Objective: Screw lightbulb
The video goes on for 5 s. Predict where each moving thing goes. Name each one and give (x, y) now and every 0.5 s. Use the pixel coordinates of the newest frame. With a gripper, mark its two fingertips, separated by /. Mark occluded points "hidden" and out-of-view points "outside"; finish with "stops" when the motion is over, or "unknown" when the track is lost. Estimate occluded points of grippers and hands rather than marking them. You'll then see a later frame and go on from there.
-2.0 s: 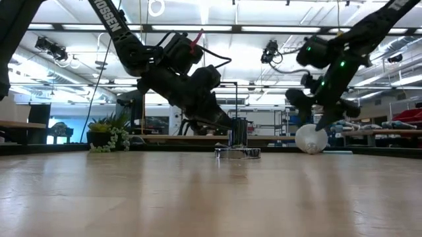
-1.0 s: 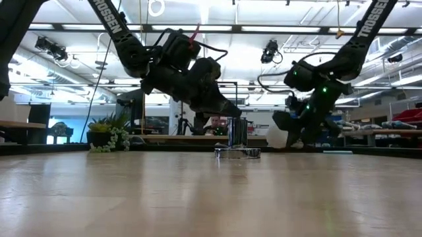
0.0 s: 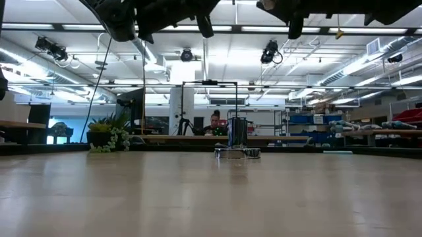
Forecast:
white light bulb: hidden (256, 2) (249, 3) (248, 3) (247, 3) (246, 4) (240, 13) (235, 47) (237, 72) (240, 82) (240, 88)
robot's left gripper: outside outside (241, 3)/outside (242, 1)/outside (257, 2)/outside outside (253, 21)/(252, 10) (240, 65)/(241, 60) (246, 90)/(249, 87) (247, 92)/(250, 89) (247, 103)/(251, 101)
robot's right gripper: outside/(257, 4) outside/(247, 4) outside/(239, 7) outside/(238, 9) outside/(238, 10) (237, 2)/(237, 13) (253, 15)/(258, 33) outside/(269, 9) outside outside outside

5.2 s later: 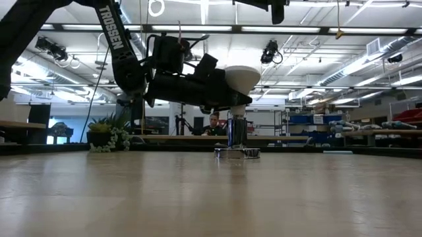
robot's left gripper: (247, 102)/(251, 100) (248, 103)/(252, 101) (247, 107)/(252, 104) (247, 107)/(251, 105) (247, 108)/(251, 105) (246, 108)/(251, 107) (245, 112)/(251, 110) (242, 113)/(247, 112) (229, 114)/(234, 114) (217, 115)/(221, 116) (213, 117)/(217, 118)
robot's right gripper: outside outside (232, 19)/(232, 19) (229, 57)/(229, 57) (238, 67)/(238, 67) (235, 73)/(236, 73) (234, 74)/(234, 74) (235, 75)/(235, 75) stops

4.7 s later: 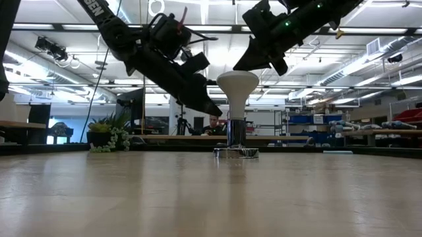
robot's left gripper: (217, 113)/(220, 114) (213, 117)/(217, 118) (220, 110)/(223, 108) (225, 104)/(225, 104) stops
robot's right gripper: (236, 77)/(236, 77) (236, 77)/(236, 77) (235, 77)/(235, 78) (235, 77)/(235, 77) (232, 74)/(233, 74) (231, 73)/(232, 73) (231, 72)/(232, 73) (231, 71)/(231, 71) (232, 67)/(233, 69) (252, 55)/(252, 55) (267, 81)/(268, 81)

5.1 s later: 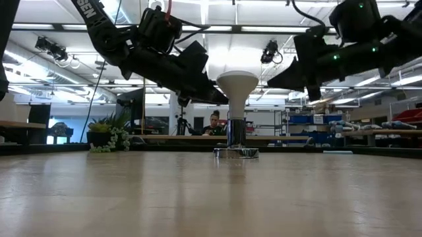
white light bulb: (237, 95) (237, 95) (237, 95) (237, 95) (237, 95) (237, 95) (234, 95) (230, 95) stops
chrome lamp socket: (236, 140) (236, 140) (236, 140) (236, 140) (236, 140) (236, 140) (231, 140) (226, 140) stops
robot's left gripper: (227, 101)/(227, 101) (223, 105)/(223, 105) (223, 76)/(223, 76) (227, 77)/(227, 77) (225, 78)/(225, 78) (225, 80)/(225, 80) (223, 84)/(223, 84) (220, 92)/(220, 92) (218, 95)/(218, 95) (219, 90)/(219, 90) (218, 73)/(218, 73)
robot's right gripper: (268, 84)/(268, 84) (259, 90)/(259, 90) (256, 79)/(256, 79) (251, 81)/(251, 81) (250, 81)/(250, 81) (249, 81)/(249, 81) (250, 84)/(250, 84) (250, 83)/(250, 84) (250, 76)/(250, 76) (245, 64)/(245, 64) (244, 73)/(244, 73)

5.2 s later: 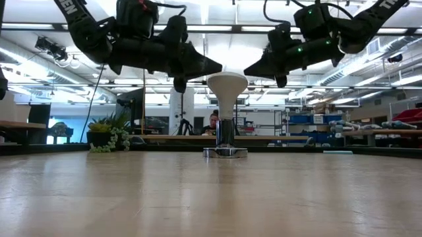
robot's left gripper: (221, 68)/(221, 68) (226, 80)/(226, 80) (223, 83)/(223, 83) (218, 89)/(218, 89) (213, 94)/(213, 94) (199, 86)/(199, 86) (218, 68)/(218, 68) (225, 75)/(225, 75) (229, 78)/(229, 78) (229, 79)/(229, 79) (226, 84)/(226, 84)
robot's right gripper: (244, 72)/(244, 72) (235, 73)/(235, 73) (223, 88)/(223, 88) (231, 93)/(231, 93) (237, 94)/(238, 94) (232, 90)/(233, 90) (231, 81)/(231, 81) (230, 82)/(230, 82) (228, 81)/(228, 81) (227, 84)/(227, 84) (228, 86)/(228, 86)

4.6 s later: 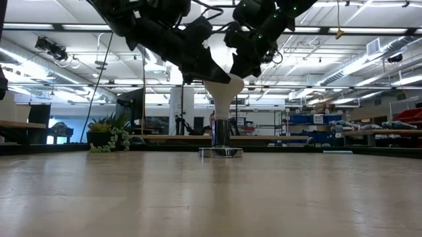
white light bulb: (223, 96) (225, 95) (224, 93) (222, 92) (237, 109) (251, 126) (267, 137) (274, 138) (270, 138) (259, 138) (245, 138)
robot's left gripper: (228, 80)/(228, 80) (225, 85)/(225, 85) (220, 87)/(220, 87) (219, 89)/(219, 89) (224, 92)/(224, 92) (224, 93)/(224, 93) (221, 96)/(221, 96) (229, 86)/(229, 86) (230, 83)/(230, 83) stops
robot's right gripper: (226, 85)/(226, 85) (230, 87)/(230, 87) (232, 89)/(232, 89) (225, 82)/(225, 83) (219, 71)/(219, 71) (218, 64)/(218, 64) (243, 78)/(243, 78) (262, 118)/(264, 118) (263, 133)/(274, 136) (252, 127)/(269, 133) (244, 151)/(259, 155)

